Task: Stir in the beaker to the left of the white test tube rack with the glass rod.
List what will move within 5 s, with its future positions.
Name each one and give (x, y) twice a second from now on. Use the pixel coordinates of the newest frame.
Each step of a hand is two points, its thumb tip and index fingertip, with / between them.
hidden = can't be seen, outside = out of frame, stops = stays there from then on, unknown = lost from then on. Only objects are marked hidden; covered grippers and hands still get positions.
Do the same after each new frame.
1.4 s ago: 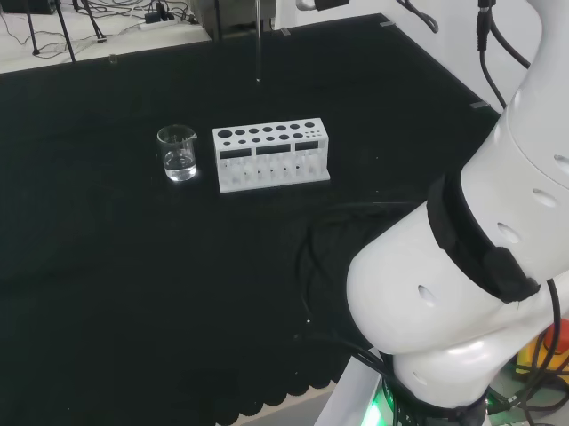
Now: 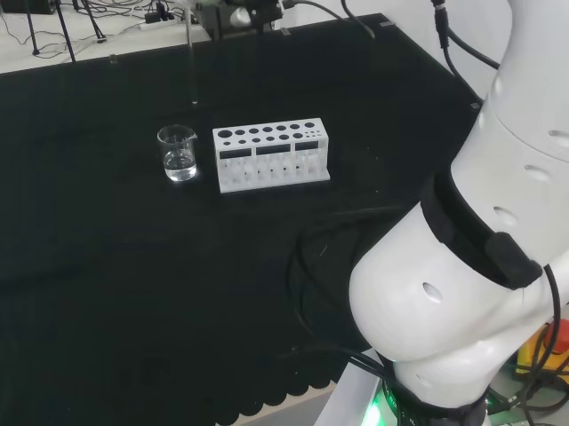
glass rod: (189, 46) (170, 57) (168, 66) (168, 81) (169, 101) (168, 110) (176, 108) (184, 105) stops
five-fingered robot hand: (191, 3)/(184, 4) (170, 12)/(163, 16) (167, 23)/(160, 27) (167, 37)/(160, 42) (168, 58)/(161, 64) (167, 68)/(160, 74) (176, 65)/(169, 72) (186, 61)/(179, 68) stops

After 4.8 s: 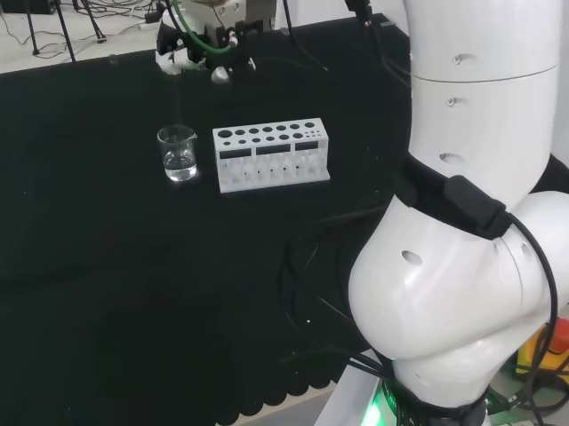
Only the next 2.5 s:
glass rod: (178, 106) (176, 107) (166, 110) (169, 107) (173, 107) (164, 109)
five-fingered robot hand: (179, 62)/(172, 69) (177, 64)/(170, 71) (166, 67)/(159, 74) (169, 64)/(162, 71) (172, 65)/(165, 72) (163, 67)/(156, 74)

